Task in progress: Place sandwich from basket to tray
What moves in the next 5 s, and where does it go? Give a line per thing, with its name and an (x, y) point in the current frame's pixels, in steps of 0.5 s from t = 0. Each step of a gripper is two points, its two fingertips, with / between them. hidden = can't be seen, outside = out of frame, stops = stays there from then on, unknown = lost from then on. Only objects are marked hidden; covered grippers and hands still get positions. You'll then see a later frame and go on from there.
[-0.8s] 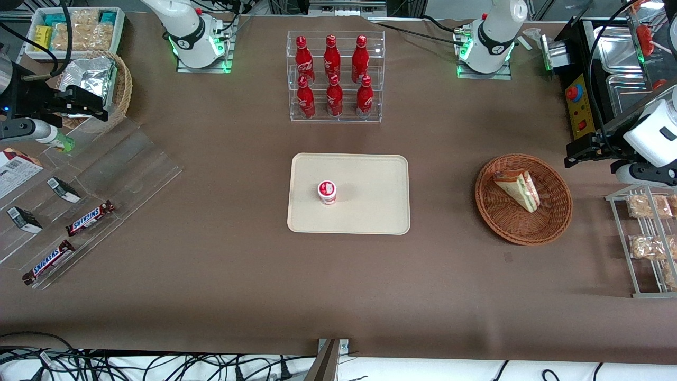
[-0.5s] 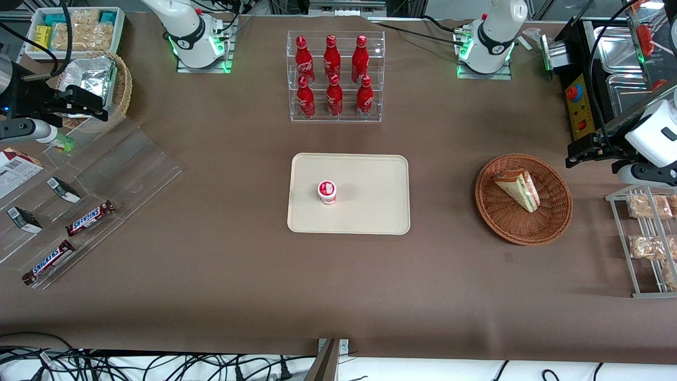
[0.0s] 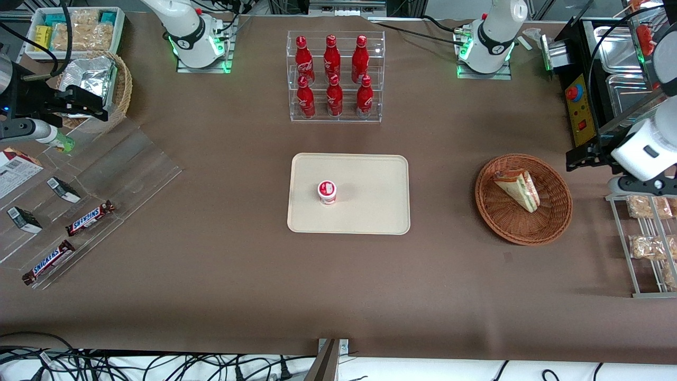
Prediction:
wrapped triangular sandwich: (518, 189) (518, 189) (518, 189) (518, 189) (518, 189) (522, 190) (536, 192) (544, 193) (485, 186) (435, 178) (403, 185)
gripper: (569, 168)/(611, 170) (544, 183)/(577, 175) (527, 188)/(553, 173) (514, 188)/(537, 172) (509, 189)/(527, 176) (515, 186)/(523, 181) (537, 185)/(543, 182) (547, 183)/(554, 182) (481, 174)/(489, 175) (431, 160)/(438, 161) (398, 169)/(405, 170)

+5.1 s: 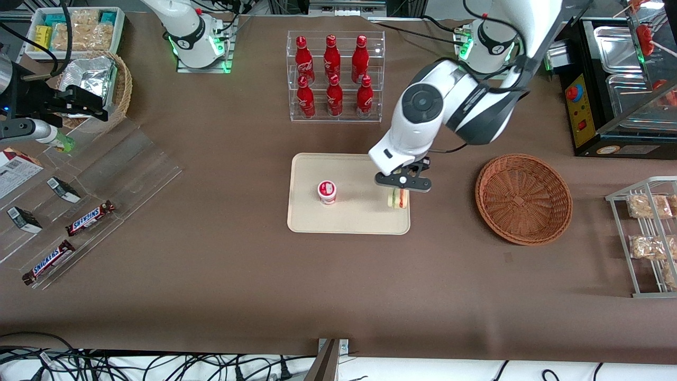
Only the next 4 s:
wrapped triangular sandwich: (399, 186) (393, 189) (387, 192) stops
gripper: (395, 172)/(402, 172) (384, 183)/(390, 184) (379, 183)/(385, 184) (380, 184)/(385, 185) (378, 185)/(386, 185) (369, 188)/(395, 189) (384, 197)/(416, 194) (433, 197)/(468, 186) (496, 180)/(535, 173)

